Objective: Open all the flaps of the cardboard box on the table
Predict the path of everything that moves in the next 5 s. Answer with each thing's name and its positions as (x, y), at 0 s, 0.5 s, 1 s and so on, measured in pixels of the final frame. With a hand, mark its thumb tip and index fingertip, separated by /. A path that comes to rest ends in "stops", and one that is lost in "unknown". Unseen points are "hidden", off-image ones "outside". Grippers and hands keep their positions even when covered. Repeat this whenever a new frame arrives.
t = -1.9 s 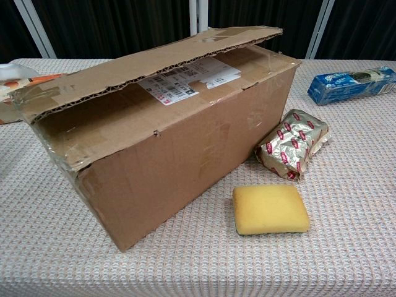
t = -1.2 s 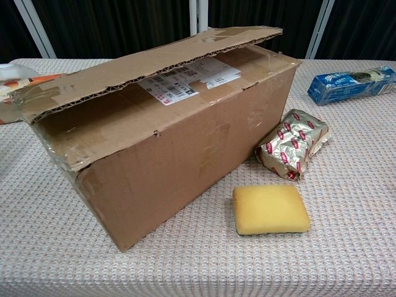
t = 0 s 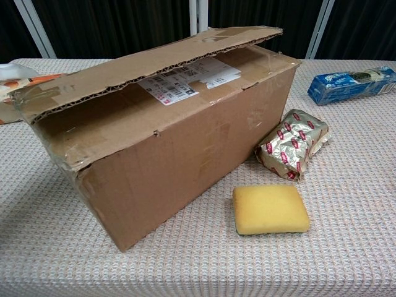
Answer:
left robot hand: outside (49, 23)/(87, 0) (130, 50)/(169, 0) (153, 87)/(202, 6) (150, 98)/(205, 6) (147, 80)/(199, 2) (142, 50)/(189, 0) outside outside outside outside

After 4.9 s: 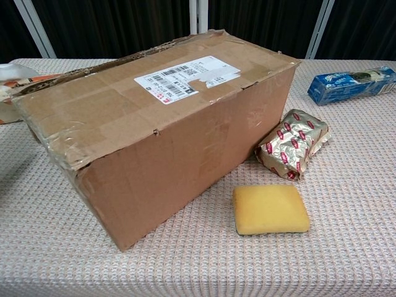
right robot hand: outside outside (132, 30)/(123, 58) (134, 28)/(123, 61) (135, 15)/(122, 53) outside outside outside (294, 27)/(247, 0) outside (235, 37)/(183, 56)

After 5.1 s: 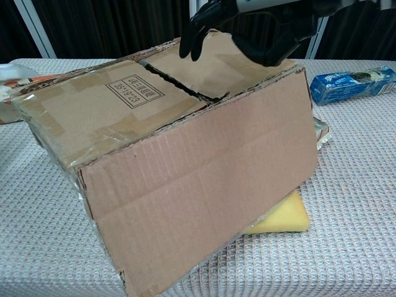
brown cardboard box: (163, 131) (163, 131) (173, 130) (181, 128) stops
left robot hand: outside outside outside outside outside outside outside (153, 68)/(205, 14) (154, 91)/(196, 55) (167, 64)/(193, 69) (174, 59)/(194, 79)
right robot hand: (235, 37)/(183, 56) (196, 72)/(156, 93) (206, 64)/(173, 88) (223, 31)/(194, 33) outside outside outside outside outside outside outside

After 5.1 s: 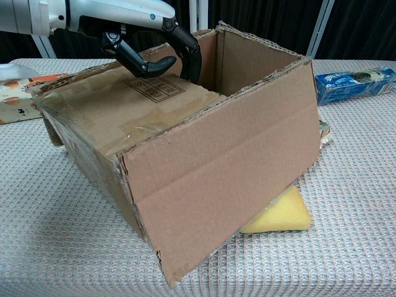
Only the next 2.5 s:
left robot hand: (174, 59)/(194, 82) (158, 26)/(183, 52) outside outside outside outside

